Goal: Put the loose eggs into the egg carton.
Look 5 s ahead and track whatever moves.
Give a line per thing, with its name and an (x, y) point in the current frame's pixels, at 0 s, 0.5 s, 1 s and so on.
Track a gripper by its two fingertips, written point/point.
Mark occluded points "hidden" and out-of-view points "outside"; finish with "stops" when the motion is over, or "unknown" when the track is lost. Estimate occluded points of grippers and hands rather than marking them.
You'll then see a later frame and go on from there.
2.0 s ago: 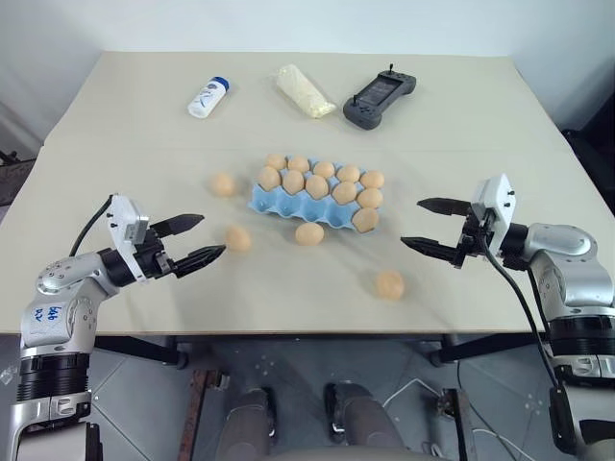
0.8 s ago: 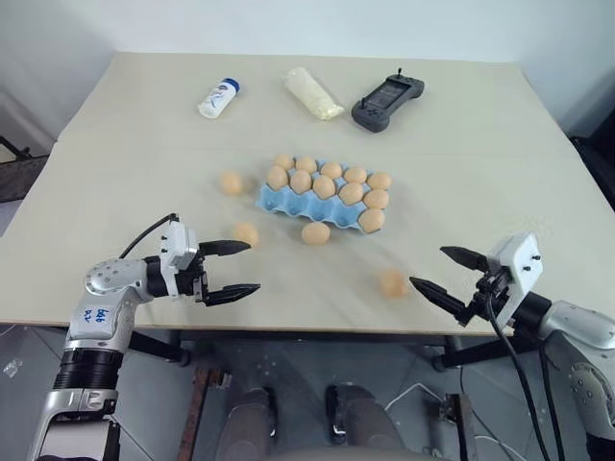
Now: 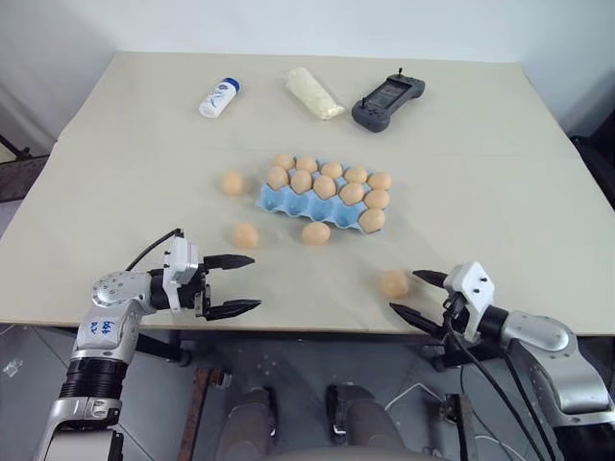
brown egg: (394, 284) (393, 278) (387, 256) (361, 182) (335, 194) (339, 211) stops
brown egg: (315, 233) (314, 233) (313, 233) (310, 233) (310, 233) (309, 234) (310, 234) (310, 235) (310, 235) (306, 234) (302, 232)
left gripper: (256, 260)/(261, 302) (246, 268)/(255, 306) (242, 267)/(253, 304) (234, 258)/(249, 295) (229, 255)/(247, 291) (224, 254)/(244, 290) (215, 254)/(235, 288) (210, 252)/(231, 287) (205, 251)/(228, 285) stops
right gripper: (412, 272)/(389, 303) (395, 256)/(374, 287) (381, 243)/(367, 261) (367, 169)/(339, 189) (339, 176)/(316, 203) (361, 199)/(344, 233) (387, 238)/(378, 277) (367, 244)/(356, 280) (324, 246)/(307, 276) (314, 238)/(299, 261) (307, 232)/(291, 248)

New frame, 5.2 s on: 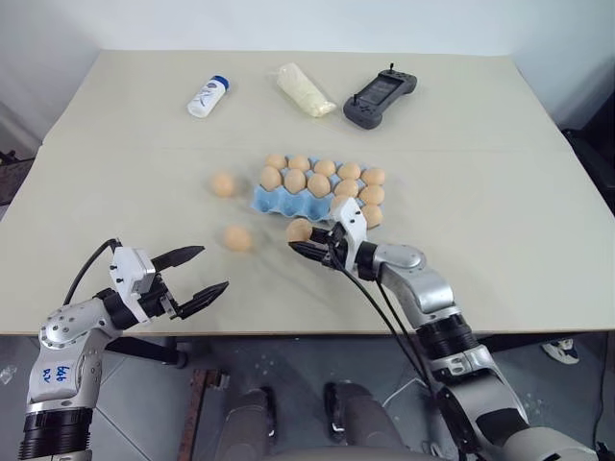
brown egg: (300, 231) (312, 200) (314, 191) (312, 201) (313, 206) (319, 206) (323, 206) stops
brown egg: (238, 239) (237, 239) (235, 239) (233, 239) (236, 239) (242, 237) (246, 235) (264, 217) (303, 171) (302, 177) (299, 199)
brown egg: (223, 184) (222, 184) (220, 185) (218, 186) (221, 186) (228, 184) (233, 183) stops
left gripper: (205, 248)/(229, 282) (205, 244)/(229, 279) (192, 241)/(220, 270) (168, 240)/(204, 260) (169, 239)/(210, 249) (196, 224)/(240, 230) (223, 225)/(262, 226) (249, 212)/(282, 214) (286, 165)/(321, 169) (286, 168)/(321, 171) (271, 187)/(316, 195)
right gripper: (304, 230)/(288, 243) (317, 198)/(301, 212) (332, 185)/(318, 207) (349, 190)/(340, 225) (363, 195)/(358, 234) (366, 197)/(365, 237) (367, 200)/(368, 241) (374, 201)/(373, 241) (392, 195)/(387, 234) (399, 204)/(390, 239) (400, 199)/(389, 234)

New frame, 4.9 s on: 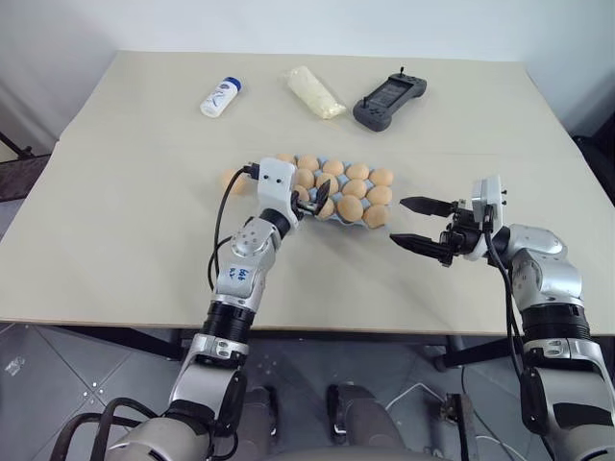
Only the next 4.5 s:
brown egg: (234, 182) (236, 182) (234, 182) (234, 182) (234, 182) (234, 182) (240, 167) (251, 148) (269, 179) (272, 197)
left gripper: (283, 174)/(330, 180) (238, 224)/(278, 238) (206, 204)/(246, 216) (197, 154)/(236, 165) (208, 156)/(248, 162) (219, 167)/(253, 170) (228, 157)/(257, 161) (241, 136)/(271, 143) (261, 161)/(289, 172) (248, 143)/(281, 160)
right gripper: (400, 201)/(389, 235) (399, 195)/(389, 229) (394, 195)/(385, 229) (389, 195)/(381, 229) (388, 198)/(380, 231) (387, 199)/(380, 232) (389, 199)/(381, 233) (392, 200)/(383, 234) (392, 201)/(382, 235) (395, 206)/(384, 240)

